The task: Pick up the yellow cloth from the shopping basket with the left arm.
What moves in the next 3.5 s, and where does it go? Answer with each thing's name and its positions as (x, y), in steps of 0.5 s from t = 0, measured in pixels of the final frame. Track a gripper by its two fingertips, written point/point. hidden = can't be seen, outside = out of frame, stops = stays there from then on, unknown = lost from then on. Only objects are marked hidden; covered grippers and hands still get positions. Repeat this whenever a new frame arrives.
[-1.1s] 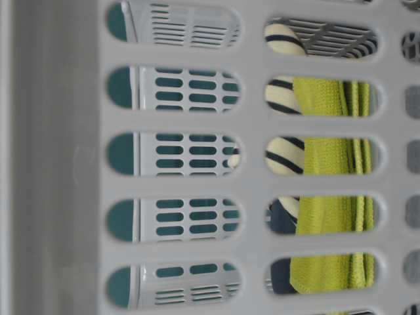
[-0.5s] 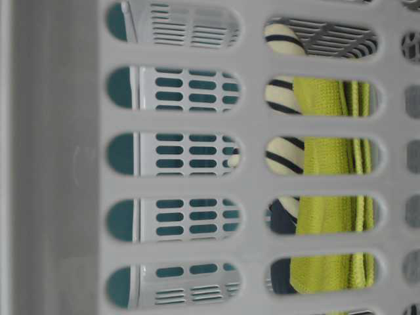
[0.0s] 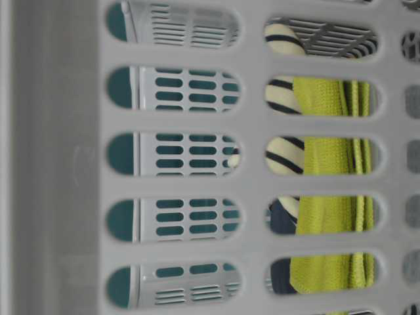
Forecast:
yellow cloth: (333, 192) (333, 192) (335, 193) (325, 199) (69, 262) hidden (56, 290) (53, 293)
black robot gripper: outside (246, 179)/(251, 190) (371, 169)/(367, 190) (347, 184)/(348, 193) outside outside outside outside

